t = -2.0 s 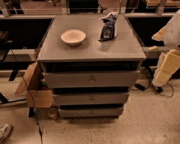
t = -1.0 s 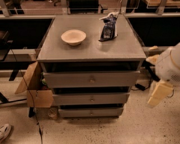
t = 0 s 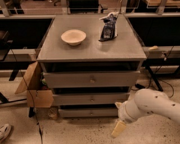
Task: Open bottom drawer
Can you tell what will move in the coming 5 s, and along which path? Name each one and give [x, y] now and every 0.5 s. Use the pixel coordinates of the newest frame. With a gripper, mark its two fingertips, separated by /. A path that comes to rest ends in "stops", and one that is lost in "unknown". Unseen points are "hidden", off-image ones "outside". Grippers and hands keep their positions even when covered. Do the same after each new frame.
robot gripper with yellow fingers: [115, 103]/[112, 137] [114, 103]/[111, 136] [113, 103]/[109, 134] [112, 101]/[108, 131] [111, 99]/[106, 125] [112, 105]/[109, 128] [111, 114]/[111, 135] [110, 115]/[110, 136] [109, 115]/[109, 136] [108, 113]/[108, 134] [107, 109]/[105, 131]

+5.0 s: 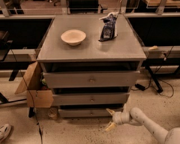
robot gripper with yellow fingers: [107, 109]/[105, 131] [103, 105]/[100, 127] [101, 104]/[97, 125] [100, 104]/[96, 123] [99, 104]/[95, 123] [99, 104]/[94, 122] [99, 104]/[94, 122] [99, 105]/[94, 120] [98, 108]/[95, 117] [97, 110]/[96, 115] [97, 110]/[96, 115]

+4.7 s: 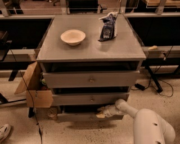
robot gripper with yellow fingers: [97, 110]/[96, 115] [98, 110]/[96, 116] [98, 111]/[95, 120] [99, 112]/[95, 126] [101, 110]/[96, 131] [100, 112]/[96, 126] [98, 114]/[97, 120] [98, 115]/[97, 121] [98, 115]/[97, 122] [98, 116]/[97, 122] [99, 115]/[97, 127]

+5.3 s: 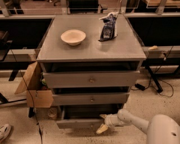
robot gripper with yellow fingers: [100, 115]/[97, 133] [104, 113]/[100, 135] [103, 115]/[100, 133] [103, 117]/[100, 129] [103, 119]/[101, 129] [103, 120]/[101, 128] [103, 121]/[102, 128] [103, 121]/[103, 135] [103, 121]/[107, 143] [101, 120]/[107, 143] [100, 121]/[104, 141]

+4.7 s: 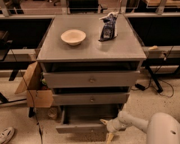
gray wooden drawer: [91, 120] [91, 120] [92, 121] [92, 122] [92, 122] [92, 122] [92, 122] stops
robot gripper with yellow fingers: [100, 120]/[107, 143] [99, 121]/[103, 139] [99, 123]/[101, 135] [99, 126]/[100, 133] [99, 126]/[101, 133] [99, 127]/[101, 136] [100, 127]/[102, 138] [100, 127]/[105, 142] [102, 123]/[110, 143] [102, 126]/[105, 142] [102, 128]/[103, 140]

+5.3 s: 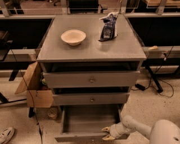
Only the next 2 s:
robot gripper with yellow fingers: [102, 130]/[102, 139] [102, 130]/[103, 138] [102, 129]/[105, 139] [103, 128]/[107, 142] [103, 127]/[110, 143]

